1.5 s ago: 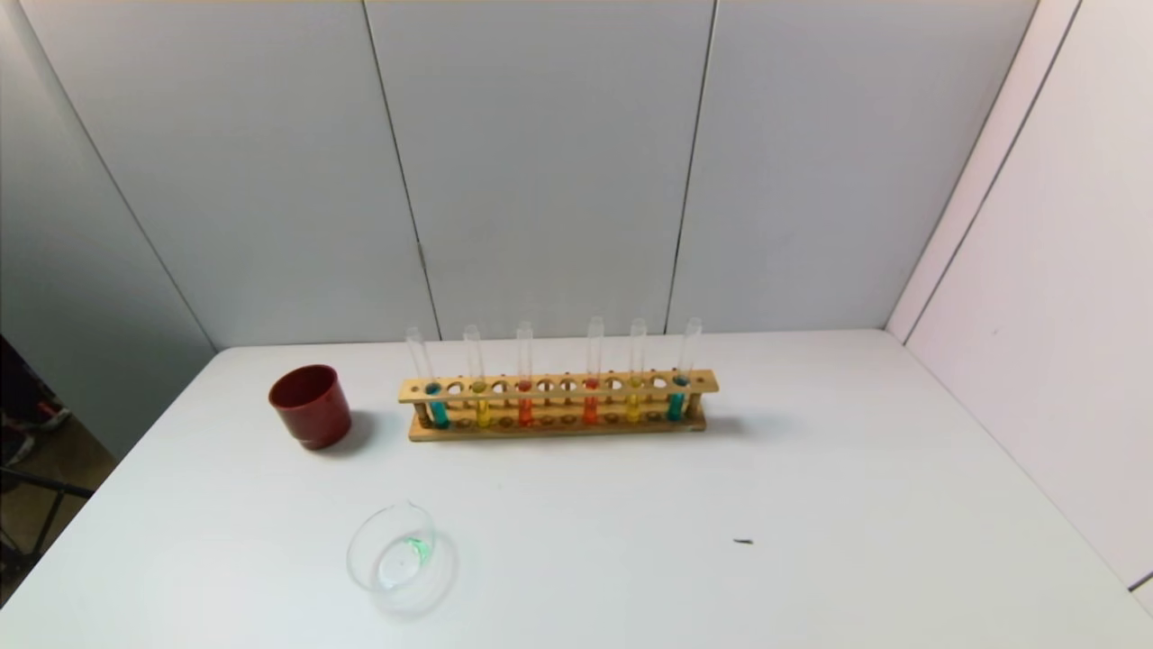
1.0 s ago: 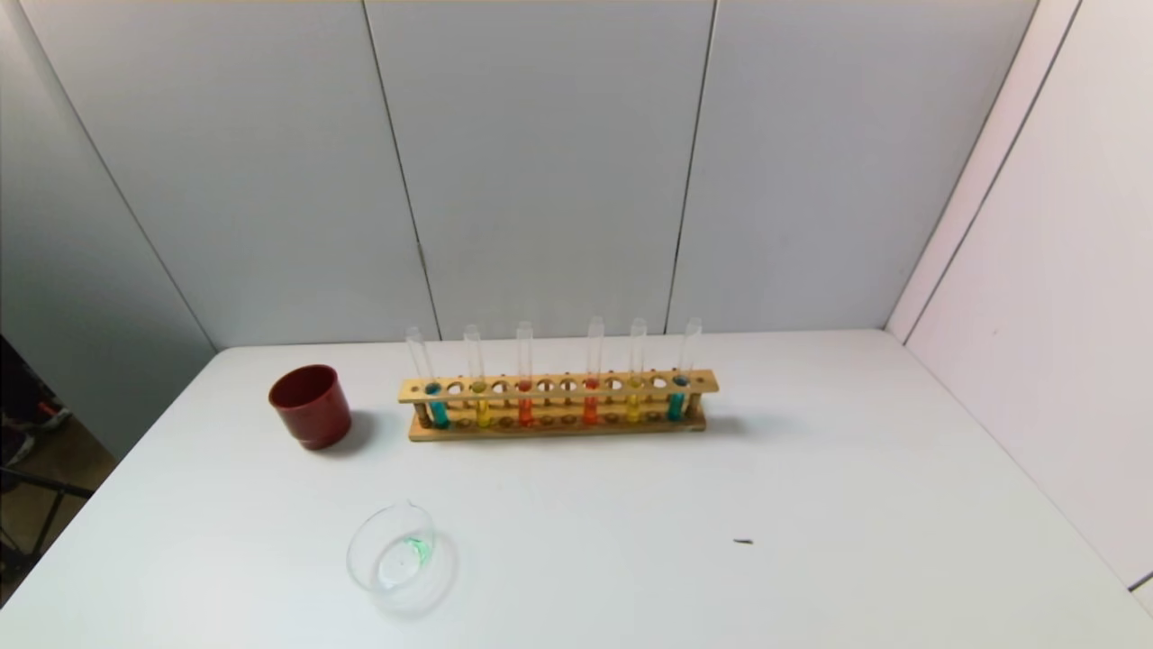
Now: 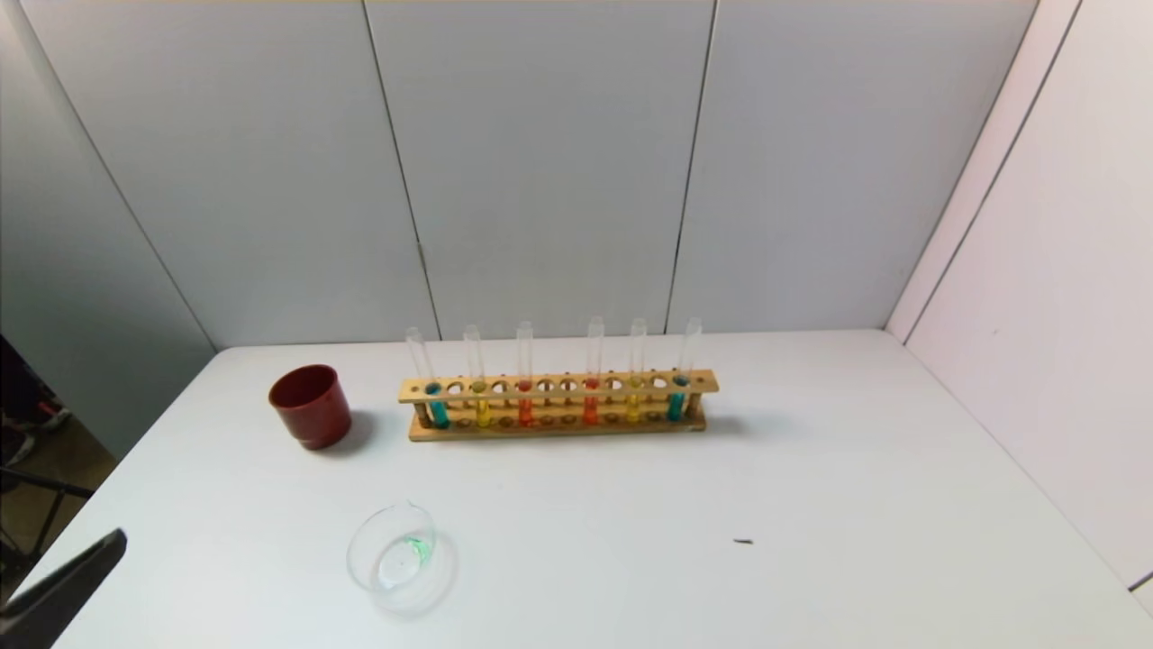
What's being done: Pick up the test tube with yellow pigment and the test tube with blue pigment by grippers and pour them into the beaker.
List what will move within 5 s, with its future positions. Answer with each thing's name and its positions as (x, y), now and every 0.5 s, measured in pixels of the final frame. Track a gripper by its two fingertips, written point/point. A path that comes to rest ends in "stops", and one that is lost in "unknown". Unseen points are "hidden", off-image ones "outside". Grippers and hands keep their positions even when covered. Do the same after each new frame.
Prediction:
test tube with blue liquid: (427, 377) (427, 377) (427, 377) (427, 377) (427, 377) (427, 377) (427, 377) (425, 374) (418, 354) (406, 325) (376, 316)
robot's left gripper: outside/(111, 558) (171, 387)/(269, 405) (305, 360)/(388, 376) (358, 361)/(432, 374) (382, 350)/(451, 361) (389, 348)/(454, 358) (415, 350)/(436, 353) (420, 351)/(431, 353) (410, 329)/(422, 331) (404, 297)/(416, 298) (387, 275)/(399, 276)

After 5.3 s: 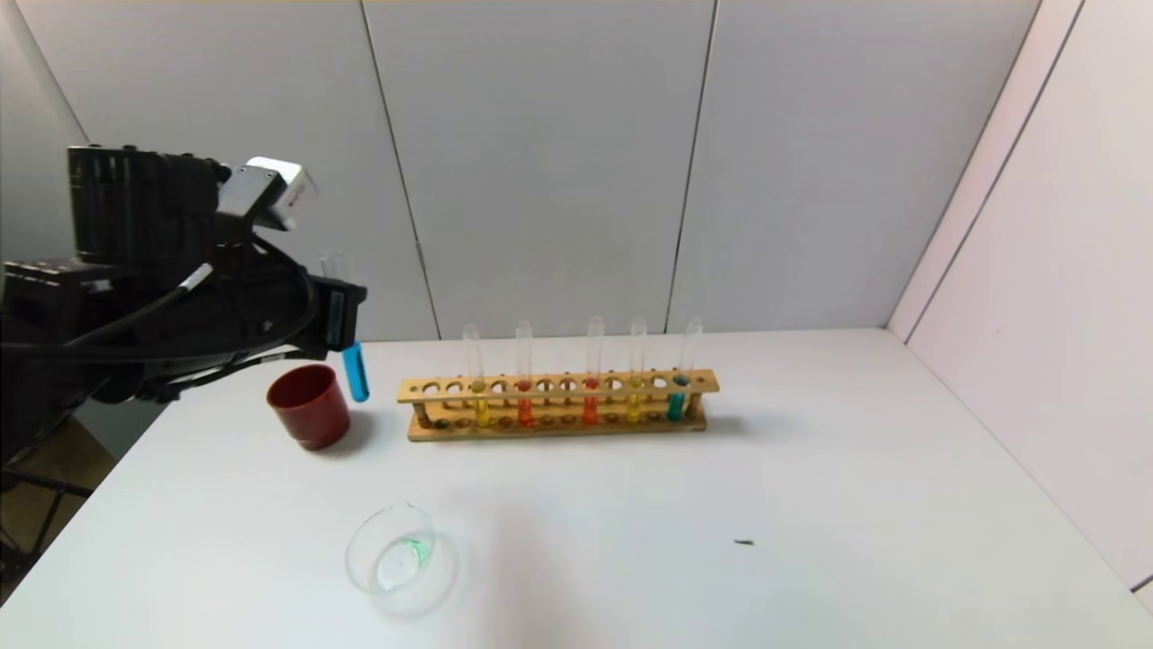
test tube with blue liquid: (346, 326) (260, 429) (246, 494) (245, 543) (254, 569) (248, 596) (264, 586) (245, 572) (252, 561) (258, 549) (264, 541)
robot's left gripper: (352, 287)/(366, 290) (274, 374)/(289, 380) (246, 466)/(259, 477) (280, 506)/(290, 520) (305, 528)/(313, 543) (289, 566)/(293, 582) (311, 555)/(315, 571) (295, 547)/(297, 563) (301, 540)/(301, 556) (308, 533)/(308, 549) (316, 524)/(315, 540)

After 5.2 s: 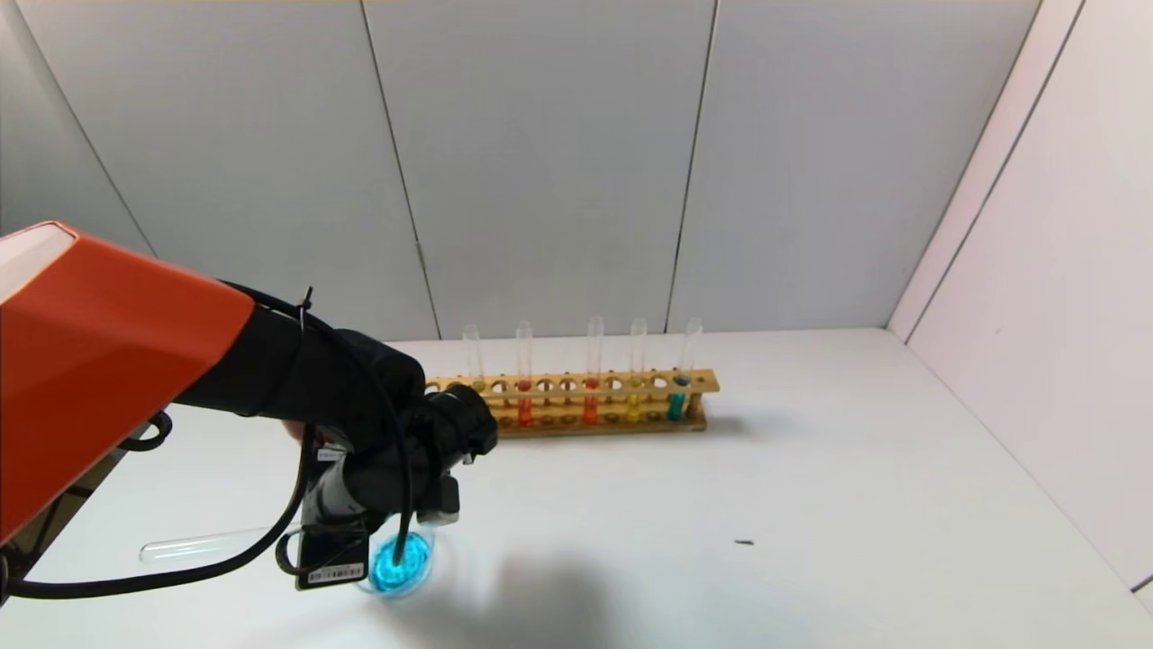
test tube with blue liquid: (267, 537) (278, 541) (287, 542) (289, 544) (276, 561) (253, 572) (260, 498) (267, 424) (278, 350) (292, 320) (300, 329)
robot's left gripper: (319, 525)/(318, 542) (329, 536)/(326, 553) (333, 539)/(331, 555) (334, 539)/(331, 556) (328, 555)/(328, 572) (309, 539)/(316, 554) (295, 466)/(308, 476) (292, 372)/(307, 378) (288, 310)/(302, 313) (291, 276)/(305, 278) (303, 297)/(316, 297)

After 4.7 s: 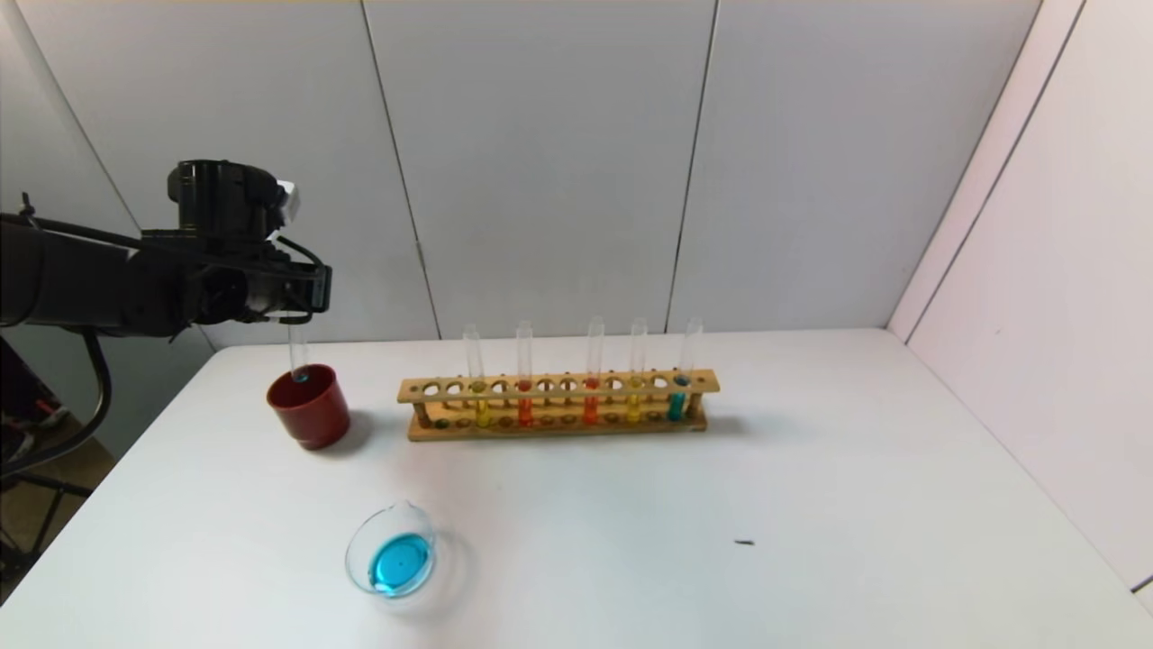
test tube with blue liquid: (297, 315) (301, 336) (304, 357) (311, 374) stops
robot's left gripper: (297, 285)/(310, 286) (304, 302)/(316, 303) (302, 324)/(317, 325) (274, 332)/(338, 336) (256, 321)/(343, 328) (286, 331)/(380, 331) (343, 352)/(437, 350) (402, 366)/(489, 368) (428, 361)/(505, 364) (436, 340)/(512, 344) (443, 344)/(512, 348)

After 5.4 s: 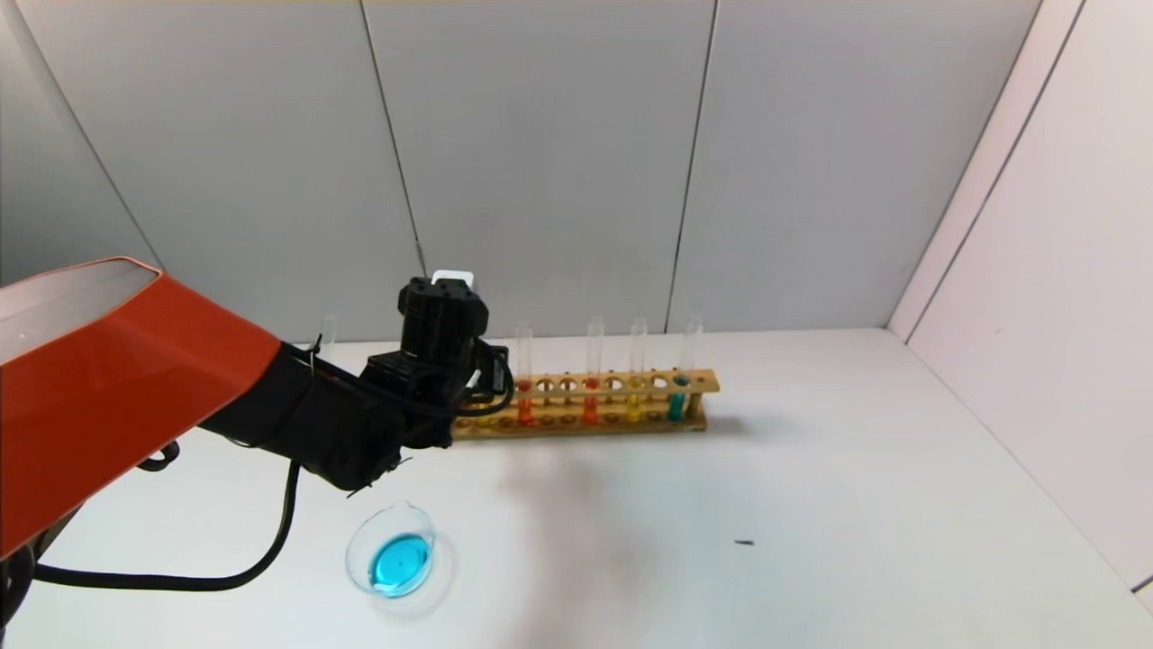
test tube with yellow liquid: (477, 377) (477, 375) (474, 353) (465, 323) (428, 307) (350, 339) (279, 402) (248, 458) (244, 496) (246, 530) hidden
robot's left gripper: (462, 350)/(492, 352) (470, 351)/(482, 352) (465, 326)/(477, 326) (459, 294)/(472, 294) (436, 258)/(450, 258) (344, 299)/(360, 303) (287, 357)/(305, 364) (265, 412)/(281, 420) (275, 447)/(289, 458) (288, 479)/(297, 493) (271, 526)/(277, 542)

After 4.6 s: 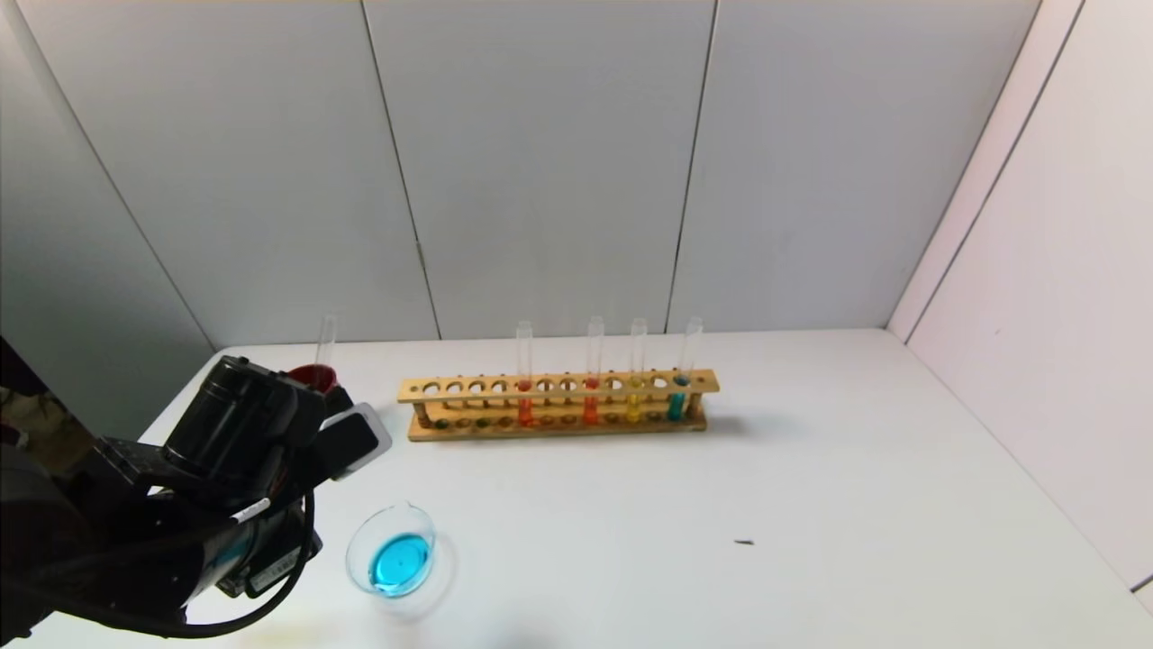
test tube with yellow liquid: (247, 537) hidden hidden hidden (271, 566) (271, 560) (269, 557) (270, 549) (272, 545) (279, 542) (285, 537)
robot's left gripper: (288, 487)/(296, 500) (275, 530)/(281, 546) (304, 552)/(307, 569) (323, 546)/(325, 562) (325, 542)/(326, 558) (323, 544)/(323, 561) (322, 544)/(321, 561) (322, 536)/(320, 553) (323, 536)/(320, 553) (333, 533)/(329, 550) (333, 534)/(329, 551)

